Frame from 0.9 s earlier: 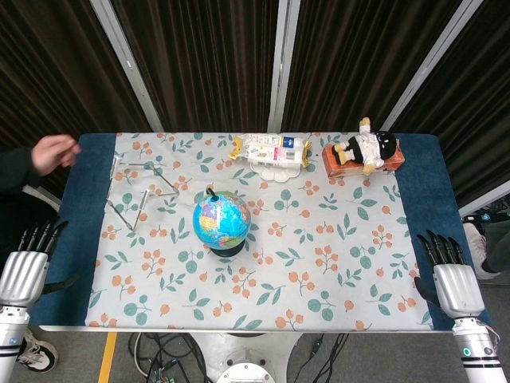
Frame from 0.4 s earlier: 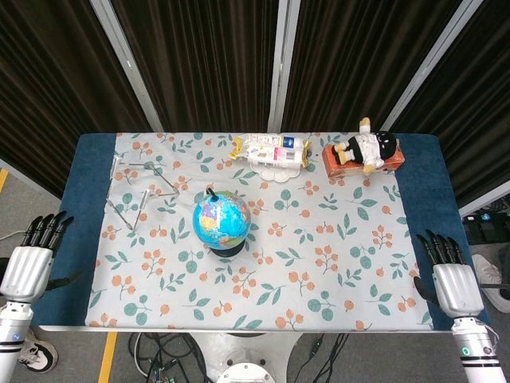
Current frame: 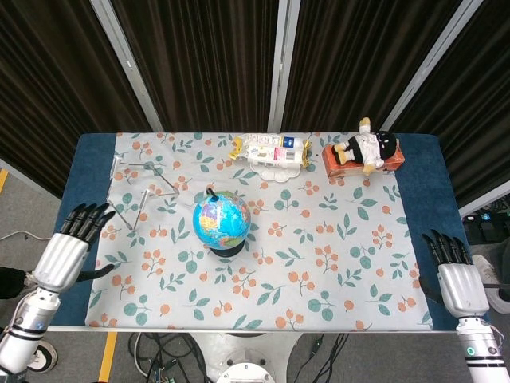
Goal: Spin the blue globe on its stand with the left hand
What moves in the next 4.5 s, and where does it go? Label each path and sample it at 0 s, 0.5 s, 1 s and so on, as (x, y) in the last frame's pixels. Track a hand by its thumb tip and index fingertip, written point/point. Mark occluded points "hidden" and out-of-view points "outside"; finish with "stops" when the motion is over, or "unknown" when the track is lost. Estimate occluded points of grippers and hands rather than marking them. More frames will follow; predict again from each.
left robot hand: (114, 266)/(115, 211) (171, 270)/(192, 225) (198, 270)/(229, 231) (197, 268)/(231, 232) (189, 267)/(221, 231) (163, 261)/(190, 220) (187, 267)/(218, 232) (200, 266)/(234, 232) (195, 266)/(228, 232) (157, 265)/(181, 222)

